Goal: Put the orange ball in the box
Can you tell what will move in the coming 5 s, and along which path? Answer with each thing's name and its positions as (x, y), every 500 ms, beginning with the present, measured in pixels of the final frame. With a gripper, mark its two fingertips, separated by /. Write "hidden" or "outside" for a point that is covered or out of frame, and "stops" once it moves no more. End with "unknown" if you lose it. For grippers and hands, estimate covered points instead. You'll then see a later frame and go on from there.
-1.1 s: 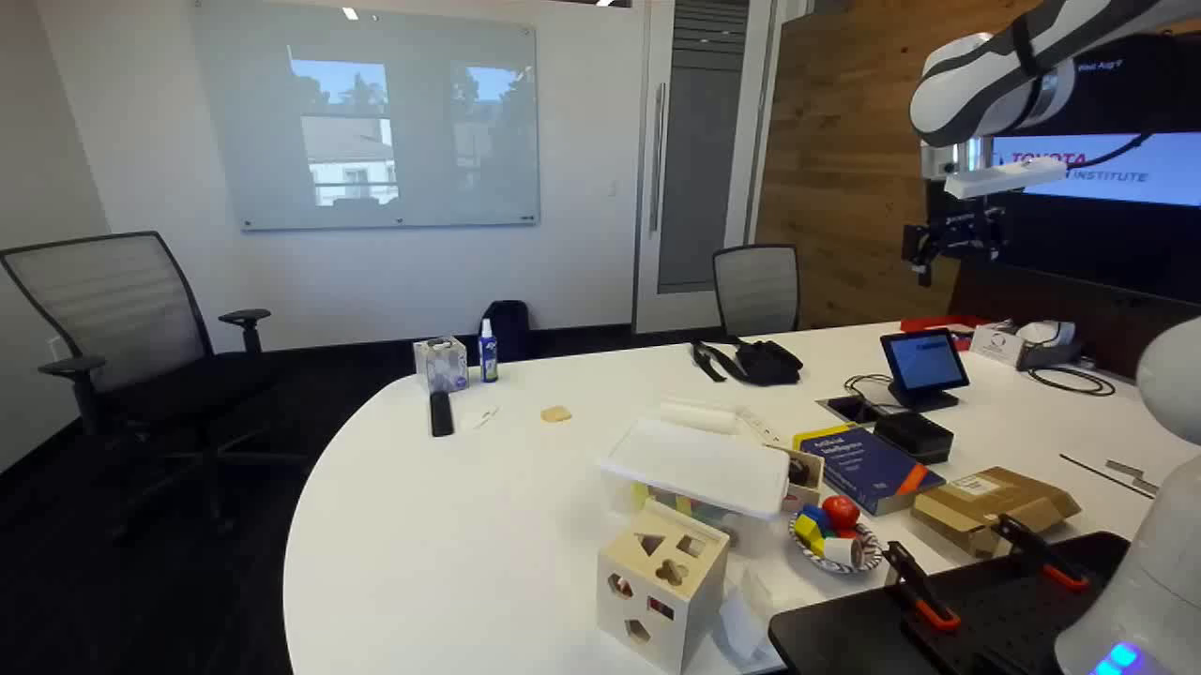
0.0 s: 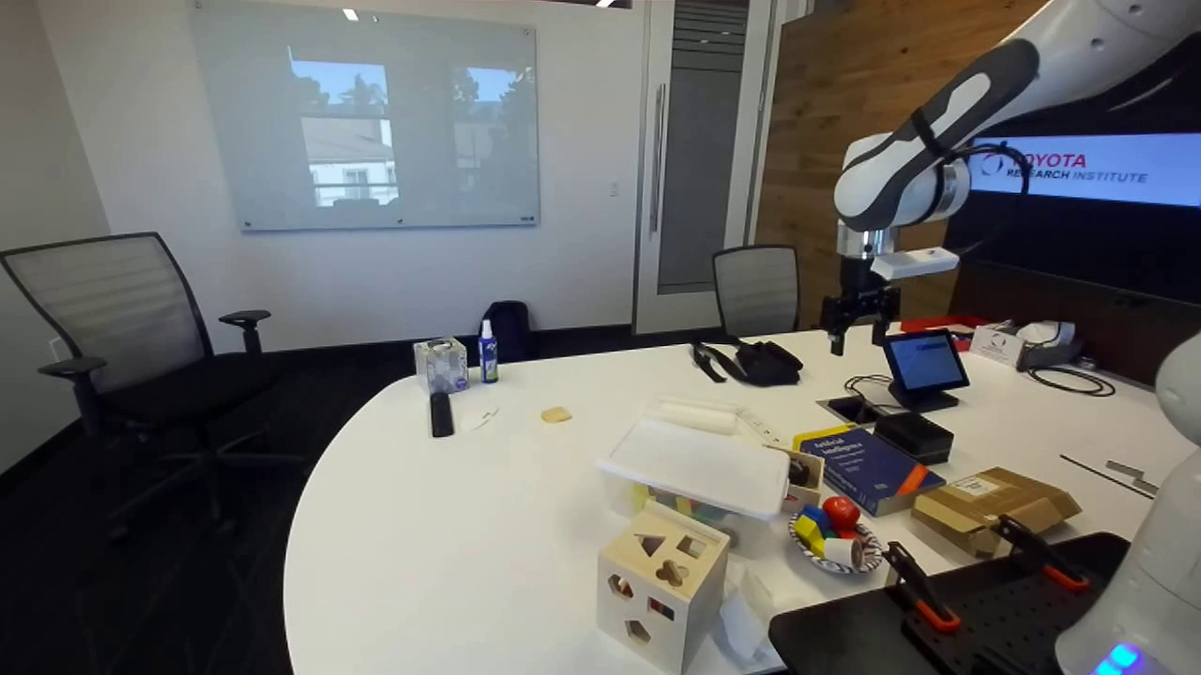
orange-red ball: (841, 512) (841, 512) (841, 512) (841, 512) (841, 512) (841, 512) (841, 512) (838, 511) (830, 494) (814, 455) (800, 444)
gripper: (876, 342)/(839, 351) (847, 402)/(813, 410) (848, 434)/(814, 442) (862, 467)/(828, 472) (859, 486)/(825, 489) (855, 493)/(821, 496) (851, 504)/(826, 506) (841, 506)/(831, 506) (837, 493)/(827, 493) (818, 450)/(808, 451) (798, 431)/(787, 432)

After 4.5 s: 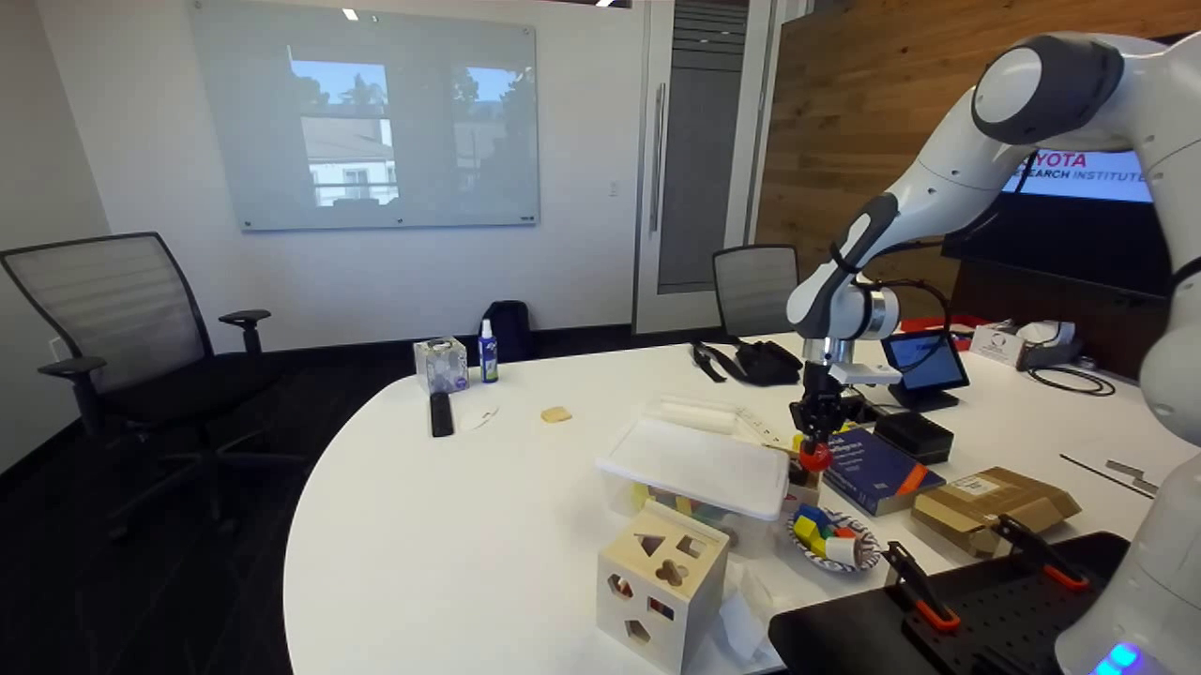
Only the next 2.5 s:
orange-red ball: (814, 456) (801, 444) (788, 433) (786, 474) stops
gripper: (820, 451)/(810, 452) (798, 432)/(788, 433) (792, 428)/(782, 430) (798, 426)/(771, 431) (800, 407)/(767, 416) (791, 364)/(758, 373)

